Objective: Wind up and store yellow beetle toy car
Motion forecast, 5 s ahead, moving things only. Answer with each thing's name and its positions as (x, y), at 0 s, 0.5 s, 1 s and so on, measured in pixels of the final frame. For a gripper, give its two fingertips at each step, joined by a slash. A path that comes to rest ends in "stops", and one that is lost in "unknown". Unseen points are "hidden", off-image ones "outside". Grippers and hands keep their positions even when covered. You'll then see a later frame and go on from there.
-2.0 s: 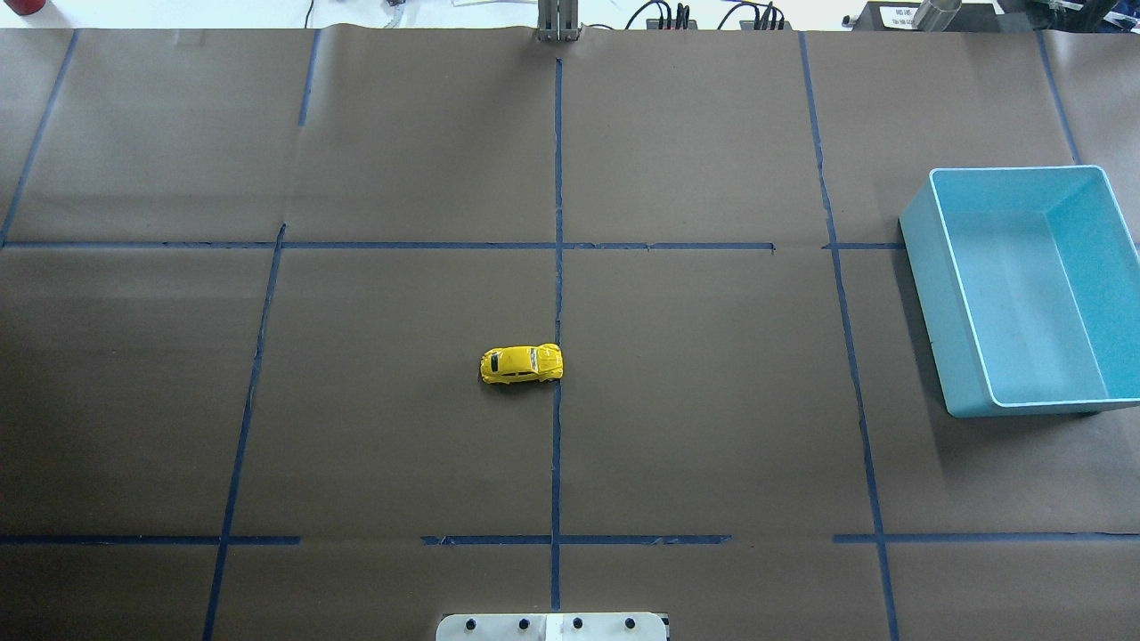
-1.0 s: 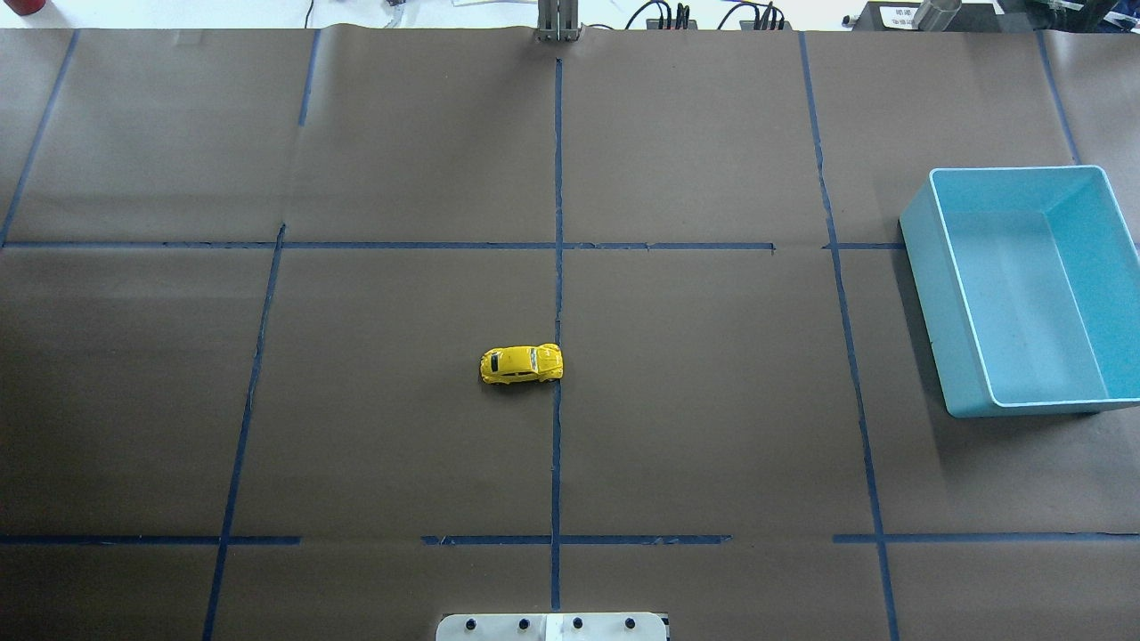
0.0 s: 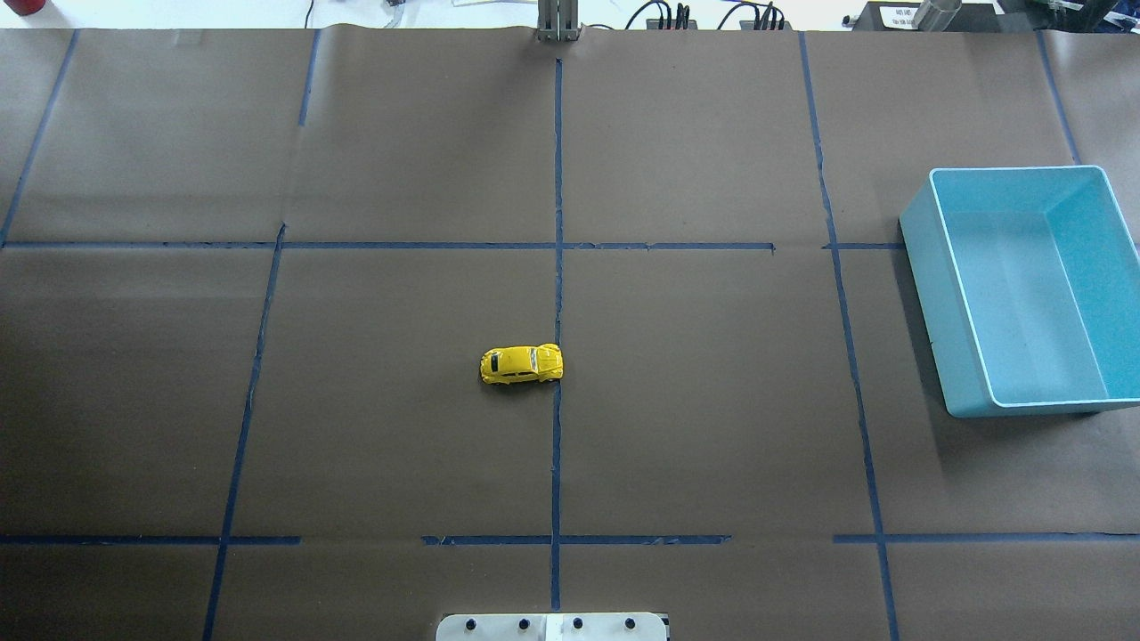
robot's left gripper: outside outside (206, 189)/(232, 246) (363, 227)/(377, 291) (427, 250)/(438, 317) (492, 254)/(497, 318) (531, 299)/(534, 362) (533, 319)/(538, 382) (542, 329)/(545, 392) stops

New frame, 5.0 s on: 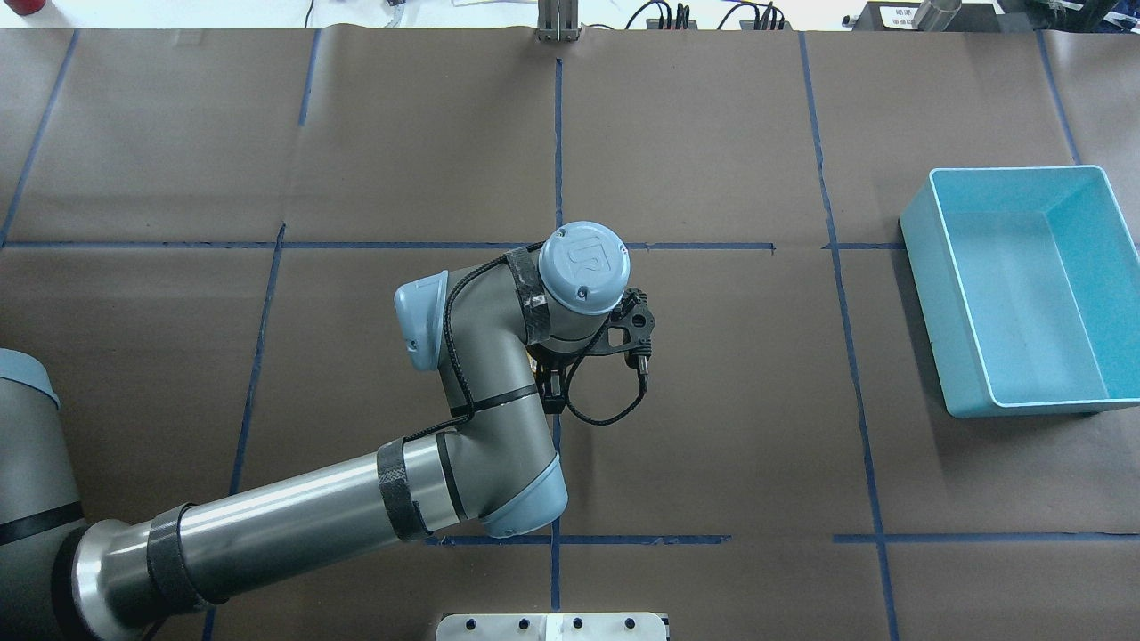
yellow beetle toy car: (522, 363) (522, 363) hidden hidden hidden (566, 367) (577, 371) (570, 373) (563, 376) (556, 379) (527, 381)
robot's left gripper: (543, 335)/(545, 397) (545, 334)/(546, 397) (545, 337)/(547, 395) (549, 348)/(550, 385) (560, 346)/(561, 381) (596, 351)/(596, 388) (603, 355)/(602, 391) (598, 357)/(596, 392) (595, 360)/(594, 395) (585, 365)/(583, 400) (563, 370)/(561, 405)

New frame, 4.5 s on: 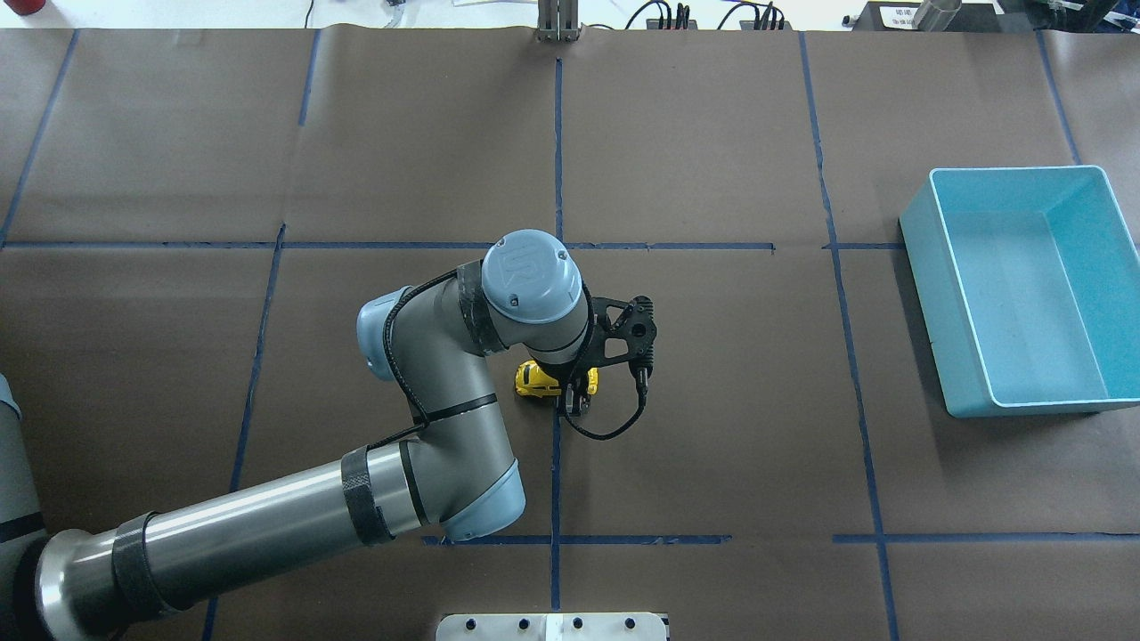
yellow beetle toy car: (556, 379) (527, 381) (499, 383) (470, 385) (456, 386) (607, 394) (905, 406) stops
robot's left gripper: (585, 365)/(583, 400) (563, 370)/(561, 405) (532, 369)/(529, 403) (502, 371)/(499, 405) (480, 367)/(475, 408) (418, 340)/(408, 405) (308, 327)/(300, 391) (165, 321)/(166, 386) outside/(18, 345) outside outside
robot's right gripper: outside outside outside outside outside outside outside outside outside outside (1072, 338)/(1109, 285)

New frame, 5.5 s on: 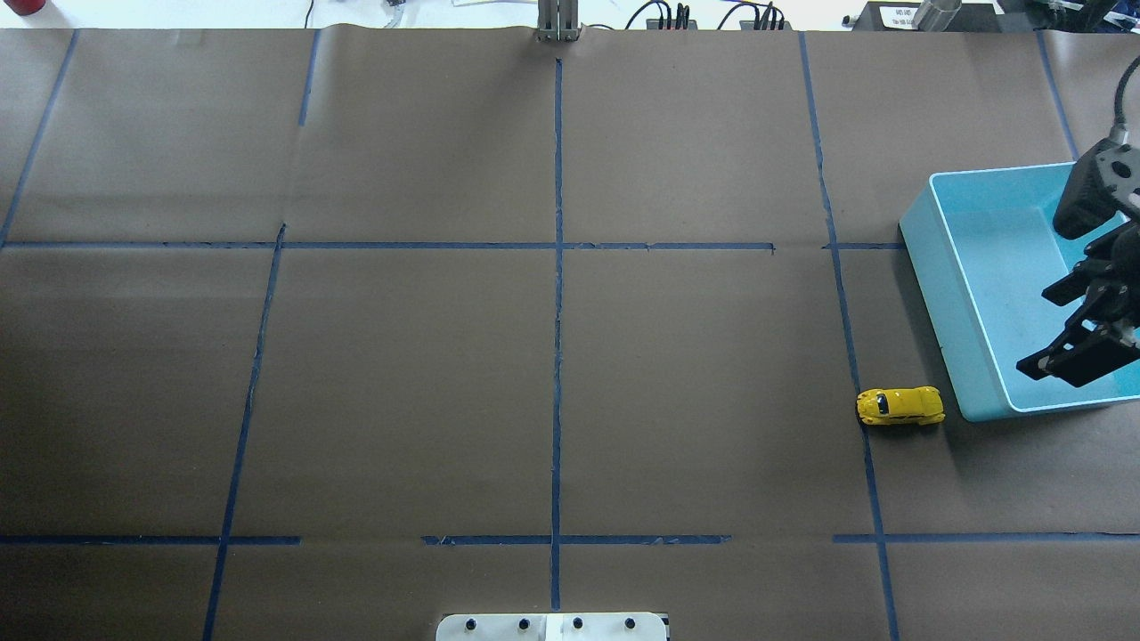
yellow beetle toy car: (900, 406) (900, 406) (900, 406) (900, 406) (901, 411) (903, 411) (903, 411) (903, 411) (910, 411) (919, 374) (989, 342)
robot's right gripper: (989, 392)/(997, 320) (939, 416)/(936, 344) (930, 436)/(922, 369) (912, 457)/(900, 390) (910, 466)/(897, 400) (916, 460)/(903, 395) (916, 446)/(903, 382) (897, 443)/(887, 394) (899, 434)/(892, 402) (912, 403)/(905, 368) (1004, 313)/(993, 277)

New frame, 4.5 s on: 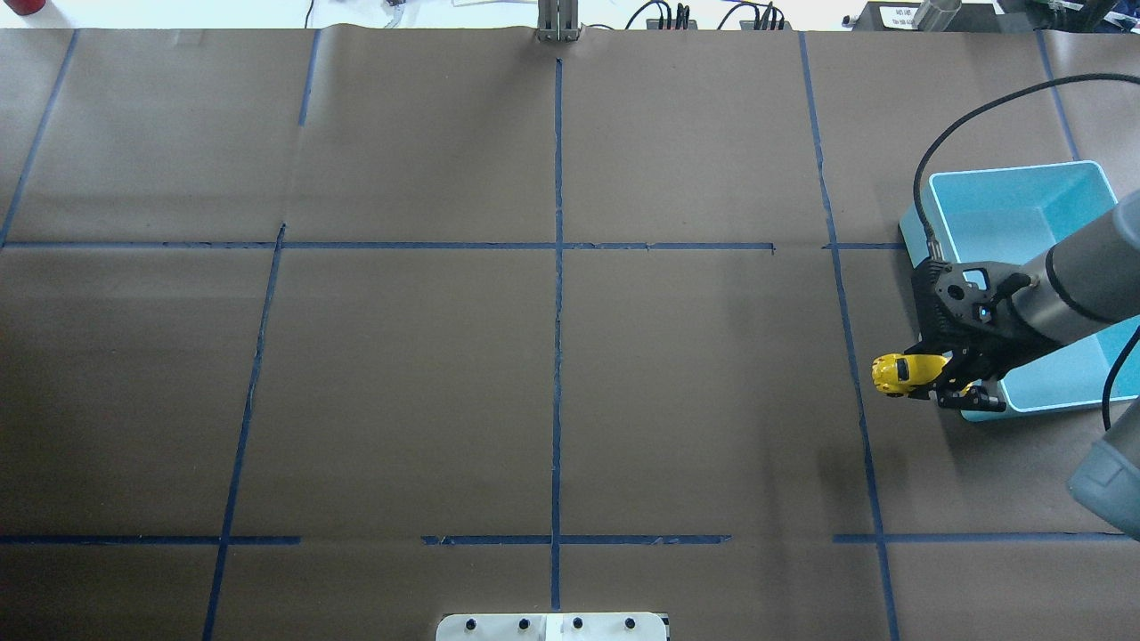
yellow beetle toy car: (919, 374) (989, 342) (1059, 310) (1097, 291) (1069, 299) (1041, 307) (1021, 301) (1017, 317) stops
robot's right gripper: (912, 403)/(905, 368) (1004, 313)/(993, 277) (1102, 301)/(1089, 268) (1086, 323)/(1076, 292) (1045, 343)/(1034, 314) (1023, 335)/(1012, 306) (1012, 325)/(1001, 297) (1015, 329)/(998, 281) (1064, 287)/(1051, 228) outside outside

